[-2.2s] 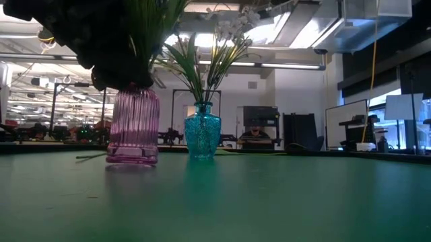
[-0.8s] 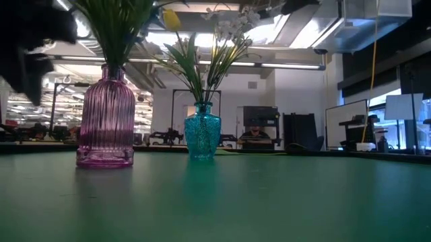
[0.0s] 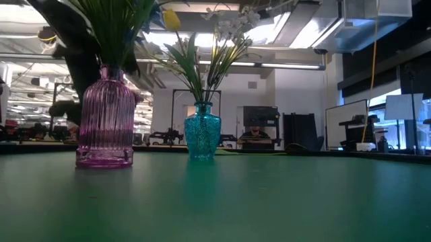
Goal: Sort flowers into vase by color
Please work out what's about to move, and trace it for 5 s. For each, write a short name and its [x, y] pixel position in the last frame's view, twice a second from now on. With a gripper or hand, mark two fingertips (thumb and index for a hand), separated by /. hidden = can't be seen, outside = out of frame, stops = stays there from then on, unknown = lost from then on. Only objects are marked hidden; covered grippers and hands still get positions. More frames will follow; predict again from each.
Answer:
red tulip: hidden hidden hidden hidden [118, 78] hidden hidden hidden [101, 17] hidden hidden
robot's left gripper: [99, 135]/[119, 133] [100, 152]/[116, 152] [127, 145]/[140, 142] [125, 156]/[130, 155] [127, 82]/[127, 82] outside outside outside outside outside outside

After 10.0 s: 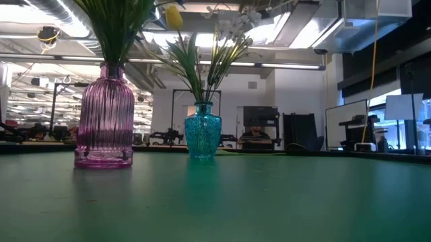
pink ribbed glass vase: [106, 117] [105, 118] [105, 118] [105, 118] [106, 121] [100, 122] [91, 123] [62, 122] [64, 122] [86, 123] [88, 123]
red tulip: hidden [101, 24] hidden hidden hidden hidden hidden [125, 7] hidden hidden hidden

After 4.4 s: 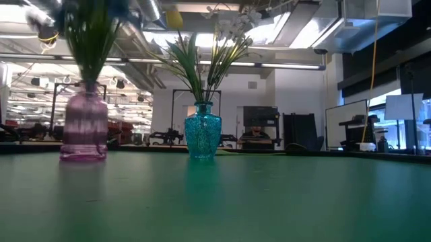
pink ribbed glass vase: [86, 123] [87, 123] [89, 124] [89, 124] [89, 124] [91, 124] [92, 124] [94, 125] stops
red tulip: hidden hidden hidden [77, 13] [80, 20] hidden hidden hidden hidden hidden [48, 29]
hand on the right: outside outside outside outside outside outside [378, 130]/[374, 136] [305, 140]/[302, 147] outside outside outside

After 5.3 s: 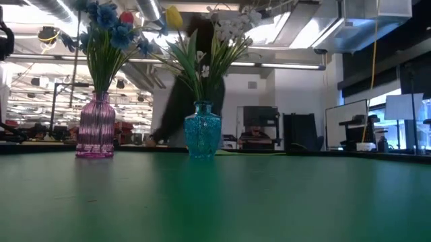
red tulip: [77, 37] [88, 17] [90, 11] [93, 15] [98, 28] [104, 42] [108, 51] stops
robot's left gripper: outside outside outside outside outside [123, 21]/[123, 21] [120, 45]/[121, 45] [102, 15]/[101, 2] outside outside outside
robot's right gripper: outside outside outside outside outside outside outside outside [321, 67]/[323, 67] [291, 123]/[303, 132] [254, 126]/[259, 129]

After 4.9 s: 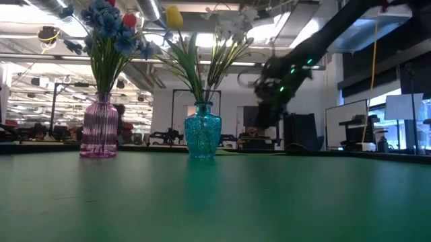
yellow tulip: [234, 153] [234, 153] [234, 153] [285, 153] [319, 157] [333, 158] [331, 152] [290, 37] hidden hidden hidden
robot's right gripper: [259, 119]/[266, 122] [254, 146]/[255, 146] [264, 156]/[264, 156] [336, 131]/[336, 131] [352, 154]/[356, 155] [299, 145]/[308, 143] [297, 155]/[299, 155] [282, 47]/[282, 47] outside outside outside

